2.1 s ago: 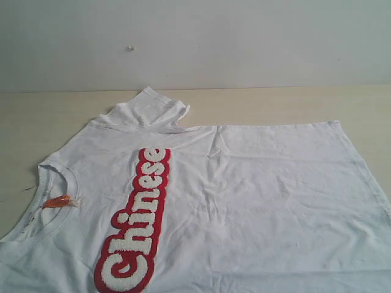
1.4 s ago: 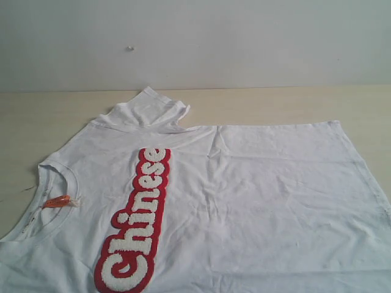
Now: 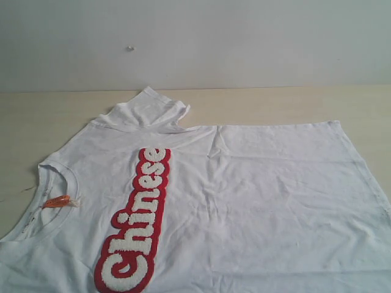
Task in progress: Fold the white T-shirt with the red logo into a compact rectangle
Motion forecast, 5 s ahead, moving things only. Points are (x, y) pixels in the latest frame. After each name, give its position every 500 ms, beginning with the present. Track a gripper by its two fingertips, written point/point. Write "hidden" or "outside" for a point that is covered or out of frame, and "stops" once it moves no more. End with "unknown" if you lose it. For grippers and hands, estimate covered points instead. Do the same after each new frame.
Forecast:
robot's left gripper: outside outside outside outside outside (42, 114)/(42, 115) (38, 195)/(38, 197) (51, 175)/(48, 232) (52, 175)/(35, 237) (68, 167)/(41, 215) (75, 166)/(51, 213)
robot's right gripper: outside outside outside outside outside (337, 122)/(337, 122) (324, 165)/(323, 160) (332, 200)/(321, 141) (338, 230)/(320, 169) (328, 216)/(314, 158) (320, 218)/(307, 162)

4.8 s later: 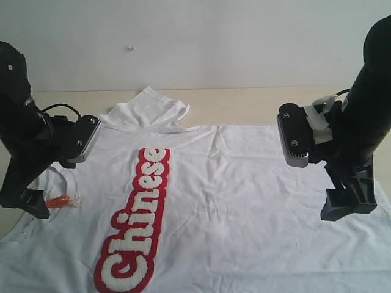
robot's left gripper: (72, 169)/(45, 217) (79, 165)/(58, 212) (47, 165)/(26, 211) (58, 179)/(36, 221) (60, 184)/(39, 225) (60, 180)/(42, 220) (79, 182)/(58, 224) (73, 182)/(50, 223) (73, 184)/(56, 225) (71, 190)/(60, 222) (66, 201)/(65, 204)
robot's right gripper: (323, 219)/(308, 163) (319, 210)/(303, 154) (345, 224)/(327, 174) (348, 221)/(332, 172) (347, 227)/(330, 179) (346, 227)/(331, 179) (345, 226)/(331, 178) (338, 223)/(327, 175) (335, 220)/(327, 173) (334, 220)/(328, 173) (336, 217)/(329, 170)

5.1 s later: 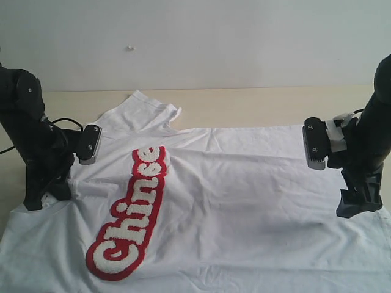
white T-shirt with red logo: (199, 209) (199, 209) (198, 209) (196, 209) (183, 192) (177, 165) (170, 137) (166, 141) (156, 164) (179, 230) (186, 220)
robot's left gripper: (66, 200)/(65, 203) (66, 200)/(65, 203) (66, 201)/(65, 203) (59, 185)/(58, 188) (35, 140)/(34, 143) (12, 94)/(11, 98) outside outside outside outside outside
robot's right gripper: (338, 217)/(330, 170) (351, 236)/(335, 190) (344, 219)/(340, 209) (346, 185)/(346, 183) (355, 137)/(354, 135) (375, 94)/(375, 92) outside outside outside outside outside

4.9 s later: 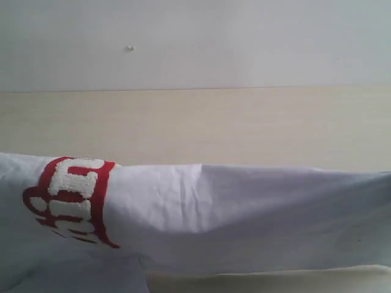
white T-shirt with red logo: (186, 221) (186, 214) (184, 212) (183, 211) (182, 209) (182, 209) (182, 209) (182, 208) (185, 204) stops
robot's left gripper: outside outside (39, 158)/(40, 161) (54, 161)/(55, 164) (60, 153)/(63, 158) (54, 126)/(74, 144) (8, 135)/(38, 143) (39, 160)/(39, 160) (51, 160)/(68, 162) outside/(33, 189) (29, 233)/(63, 224)
robot's right gripper: outside (369, 172)/(368, 170) (344, 161)/(344, 159) (328, 164)/(328, 162) (324, 170)/(331, 147) (336, 172)/(347, 139) (323, 155)/(344, 127) (316, 160)/(316, 160) (331, 170)/(331, 170) (332, 148)/(332, 148) (322, 150)/(322, 150)

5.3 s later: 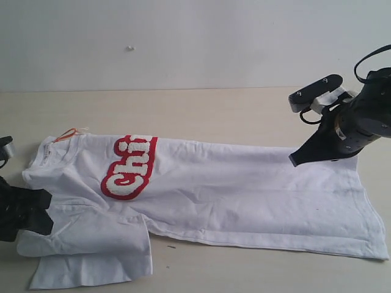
robot's left gripper: (17, 236)/(52, 230) (25, 256)/(50, 251) (20, 247)/(75, 238) (92, 271)/(98, 282) (78, 253)/outside (96, 280)/outside (104, 266)/outside (101, 277)/(101, 280) (75, 255)/(74, 258) (84, 170)/(83, 173) (112, 142)/(111, 144)
robot's right gripper: (322, 151)/(322, 151) (314, 159)/(315, 159) (315, 159)/(315, 159) (315, 160)/(315, 160) (317, 162)/(318, 162) (317, 163)/(317, 162) (318, 163)/(318, 163) stops

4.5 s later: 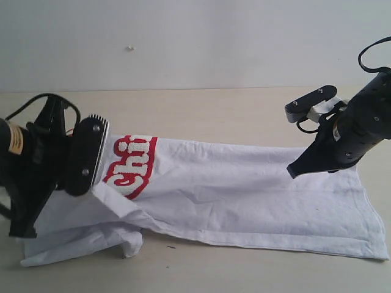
white T-shirt with red logo: (189, 197) (189, 196) (189, 196) (189, 195) (189, 195) (189, 195) (189, 196) (191, 196) (196, 195) stops
robot's left gripper: (81, 177)/(81, 180) (109, 143)/(109, 145) (119, 125)/(119, 142) (105, 113)/(111, 134) (83, 227)/(84, 247) (90, 228)/(93, 254) (88, 245)/(89, 259) (86, 239)/(86, 240) (118, 152)/(118, 160) (117, 155)/(123, 169) (101, 246)/(101, 246)

